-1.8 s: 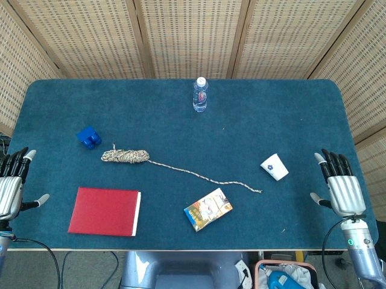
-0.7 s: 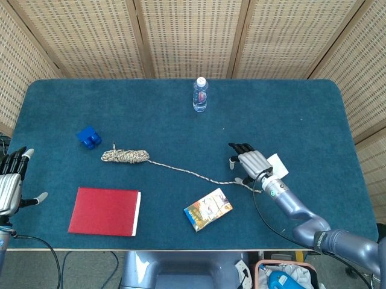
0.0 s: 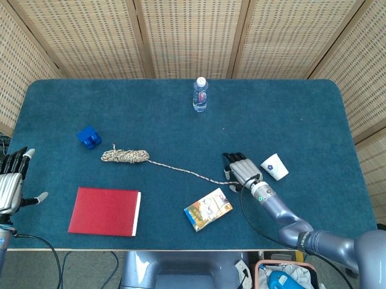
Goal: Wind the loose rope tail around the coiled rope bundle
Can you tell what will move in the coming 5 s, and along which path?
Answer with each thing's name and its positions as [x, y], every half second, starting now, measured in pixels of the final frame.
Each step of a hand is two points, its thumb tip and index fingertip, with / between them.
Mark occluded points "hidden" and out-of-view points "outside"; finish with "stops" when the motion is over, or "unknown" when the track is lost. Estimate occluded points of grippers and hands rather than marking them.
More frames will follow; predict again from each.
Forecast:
coiled beige rope bundle with tail: [138, 158] [138, 158] [138, 158] [138, 158] [138, 158] [138, 159] [138, 159] [138, 159] [139, 160] [138, 161] [146, 151]
left robot hand: [47, 193]/[34, 149] [48, 193]/[35, 149] [47, 193]/[34, 149] [48, 193]/[36, 149] [52, 191]/[42, 148] [70, 181]/[73, 140] [99, 173]/[112, 139] [116, 168]/[127, 144] [119, 165]/[127, 148] [119, 164]/[125, 152] [128, 155]/[133, 140]
right robot hand: [230, 186]/[229, 179] [232, 185]/[231, 181] [231, 184]/[230, 181] [231, 184]/[231, 181] [232, 183]/[232, 180] [237, 179]/[237, 176] stops

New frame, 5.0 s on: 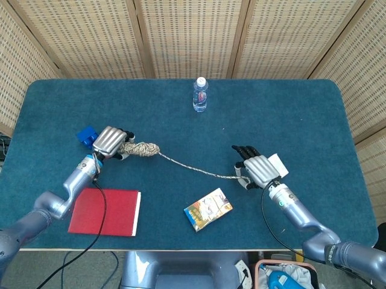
coiled beige rope bundle with tail: [146, 151] [174, 135] [203, 151] [213, 159] [217, 168] [217, 179] [212, 172] [210, 149] [207, 132] [203, 123] [203, 130]
left robot hand: [128, 155]/[133, 140] [157, 139]/[162, 125] [186, 153]/[193, 139] [201, 162]/[207, 148] [203, 170]/[212, 159] [201, 181]/[213, 170] [197, 178]/[206, 164] [199, 156]/[204, 141] [197, 139]/[199, 124] [193, 131]/[192, 116] [193, 137]/[193, 123]
right robot hand: [239, 179]/[238, 176] [232, 179]/[231, 175] [223, 162]/[222, 158] [214, 151]/[213, 147] [205, 123]/[206, 119] [233, 97]/[234, 93] [261, 110]/[262, 107] [251, 133]/[252, 130] [241, 151]/[241, 147] [233, 163]/[233, 159] [224, 170]/[224, 166]

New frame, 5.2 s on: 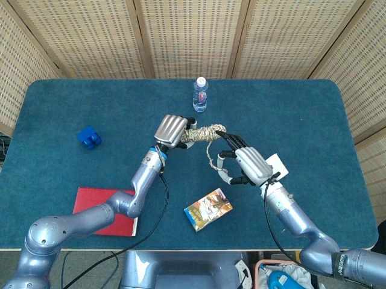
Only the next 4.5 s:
coiled beige rope bundle with tail: [204, 135] [205, 149] [206, 158] [205, 162] [206, 161] [207, 152] [208, 139] [210, 134] [212, 134] [212, 131]
left robot hand: [194, 142]/[194, 128] [194, 153]/[199, 140] [192, 160]/[200, 148] [191, 165]/[199, 153] [192, 165]/[200, 152] [195, 158]/[200, 143] [197, 145]/[199, 130] [201, 140]/[201, 125] stops
right robot hand: [220, 172]/[219, 168] [211, 157]/[210, 153] [213, 141]/[213, 138] [225, 131]/[226, 127] [235, 132]/[236, 129] [235, 143]/[235, 139] [232, 153]/[233, 150] [229, 161]/[230, 157] [228, 166]/[229, 155] [230, 175]/[232, 135]

